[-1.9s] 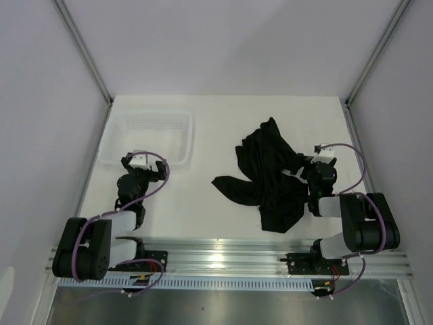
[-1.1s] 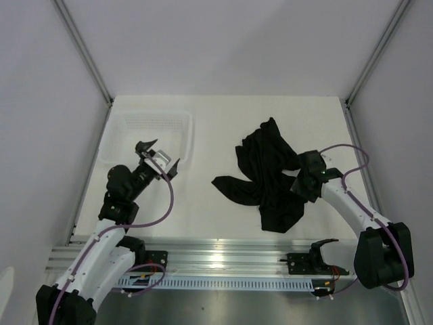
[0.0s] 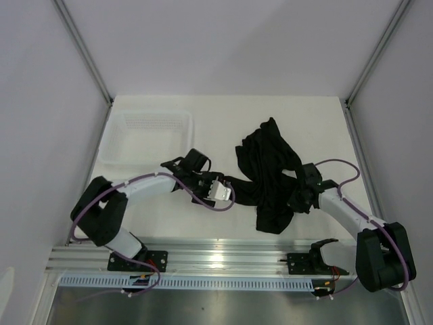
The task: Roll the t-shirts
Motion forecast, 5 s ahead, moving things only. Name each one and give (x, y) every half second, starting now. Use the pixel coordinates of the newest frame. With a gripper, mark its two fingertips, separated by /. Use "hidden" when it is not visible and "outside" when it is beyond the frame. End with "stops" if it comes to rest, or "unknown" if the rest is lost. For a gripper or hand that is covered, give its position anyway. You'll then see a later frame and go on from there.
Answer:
black t-shirt: (267, 177) (267, 177) (267, 177) (267, 165) (263, 137) (266, 128) (283, 117) (349, 101) (313, 108) (284, 96) (258, 80)
robot's left gripper: (217, 186)/(211, 203) (219, 184)/(213, 198) (220, 186)/(218, 190) (212, 179)/(212, 179) (203, 103)/(203, 103) (183, 89)/(183, 89) (198, 56)/(198, 56) (204, 35)/(204, 35) (214, 61)/(221, 69) (211, 78)/(220, 89) (206, 79)/(215, 89)
robot's right gripper: (290, 209)/(290, 209) (294, 206)/(301, 211) (300, 206)/(301, 207) (303, 187)/(303, 187) (322, 127)/(322, 127) (353, 107)/(353, 107) (362, 52)/(362, 52) (367, 22)/(367, 22) (329, 33)/(329, 33) (300, 69)/(300, 69) (259, 11)/(259, 11)

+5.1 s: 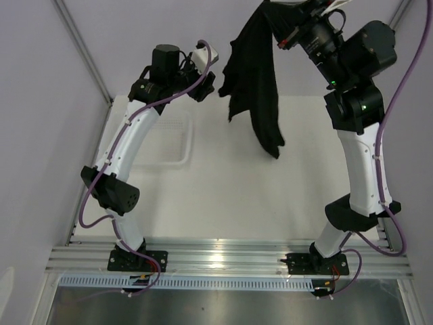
black t-shirt: (256, 79) (228, 155) (229, 183) (229, 184) (229, 184) (229, 185) (229, 185) (231, 183) (258, 149) (279, 123) (281, 100)
robot's left gripper: (205, 78)/(214, 89) (204, 83)/(213, 94) (225, 154)/(228, 166) (218, 204)/(220, 215) (218, 216)/(220, 227) (212, 214)/(214, 223) (210, 213)/(210, 213) (210, 174)/(210, 174) (193, 94)/(193, 94) (199, 82)/(199, 82) (190, 29)/(190, 29)
robot's right gripper: (264, 2)/(264, 2) (283, 90)/(283, 90) (288, 141)/(288, 141) (286, 153)/(286, 153) (288, 156)/(288, 156) (289, 159)/(289, 159) (289, 159)/(289, 159) (306, 145)/(306, 145) (370, 104)/(370, 104) (366, 97)/(366, 97) (381, 23)/(381, 23)

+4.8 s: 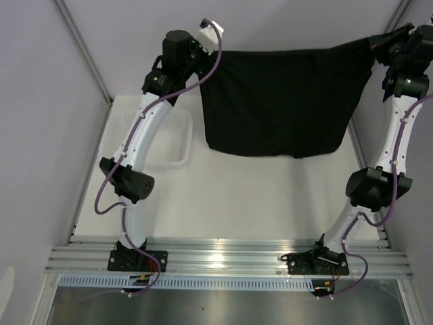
black t-shirt: (281, 101) (282, 98) (283, 92) (283, 86) (283, 83) (280, 62) (276, 79) (275, 123) (271, 141) (269, 155) (267, 152)
robot's left gripper: (200, 51)/(200, 51) (192, 40)/(192, 40) (188, 47)/(188, 47) (173, 23)/(173, 23) (185, 19)/(185, 19) (184, 10)/(184, 10) (188, 38)/(188, 38) (189, 115)/(189, 115) (191, 168)/(191, 168) (191, 182)/(191, 182) (196, 174)/(196, 174)
robot's right gripper: (373, 38)/(373, 38) (373, 57)/(373, 57) (384, 65)/(384, 65) (404, 37)/(404, 37) (386, 17)/(386, 17) outside (358, 47)/(358, 47) (330, 138)/(330, 138) (328, 178)/(328, 178) (334, 188)/(334, 188) (328, 177)/(328, 177)

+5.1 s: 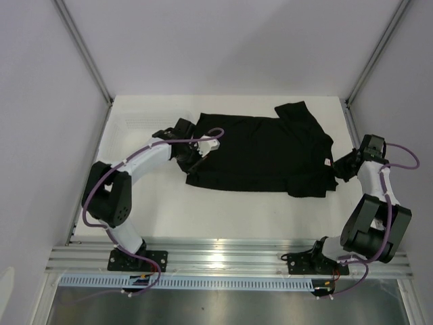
robot's left gripper: (195, 172)/(195, 172) (196, 163)/(196, 163) (196, 161)/(196, 161) (194, 157)/(195, 158) (194, 148)/(196, 150) (203, 161)/(204, 162) (195, 168)/(198, 175) (192, 169)/(194, 180) (194, 172)/(195, 181) (194, 176)/(194, 176) (189, 186)/(189, 186)
robot's right gripper: (330, 171)/(330, 171) (328, 163)/(328, 163) (327, 162)/(327, 162) (325, 164)/(325, 164) (326, 153)/(331, 159) (327, 168)/(327, 168) (329, 174)/(332, 178) (328, 181)/(334, 188) (328, 180)/(333, 187) (332, 185)/(332, 185) (333, 195)/(333, 195)

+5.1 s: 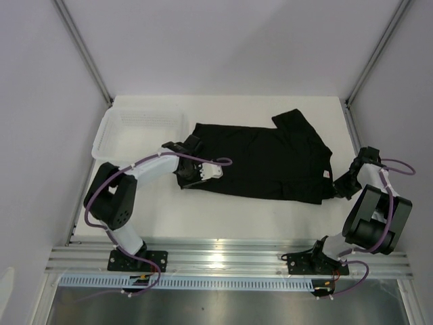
robot's left gripper: (188, 188)/(188, 188) (185, 194)/(187, 204) (189, 173)/(193, 181) (187, 179)/(191, 187) (186, 182)/(189, 188) (188, 185)/(188, 185) (189, 184)/(189, 184) (189, 178)/(189, 178) (187, 175)/(187, 175) (183, 171)/(187, 176) (184, 179)/(188, 187)
robot's right gripper: (333, 195)/(333, 195) (332, 198)/(337, 204) (324, 183)/(326, 185) (315, 184)/(317, 186) (318, 182)/(322, 185) (322, 186)/(326, 190) (322, 187)/(322, 187) (324, 181)/(324, 181) (323, 182)/(323, 182) (321, 178)/(328, 183) (333, 195)/(338, 202)

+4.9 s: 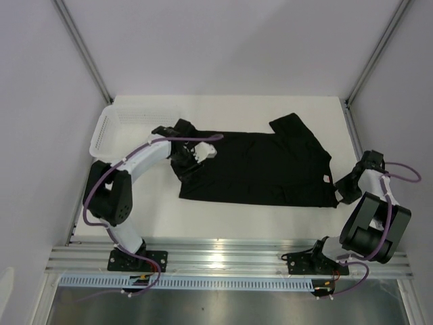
black t-shirt: (262, 167) (262, 167) (262, 167) (261, 170) (258, 180) (257, 183) stops
robot's left gripper: (184, 175)/(188, 183) (186, 188)/(189, 198) (186, 193)/(186, 194) (185, 198)/(185, 198) (178, 211)/(178, 211) (175, 203)/(178, 212) (189, 150)/(196, 158) (188, 134)/(196, 141) (193, 139)/(200, 147) (195, 143)/(202, 150) (194, 144)/(201, 151)
robot's right gripper: (334, 193)/(340, 200) (328, 200)/(332, 205) (330, 201)/(330, 201) (334, 202)/(334, 202) (335, 210)/(335, 210) (338, 198)/(347, 211) (321, 140)/(329, 145) (307, 149)/(313, 152) (308, 144)/(316, 147) (314, 152)/(324, 156) (319, 166)/(329, 171)

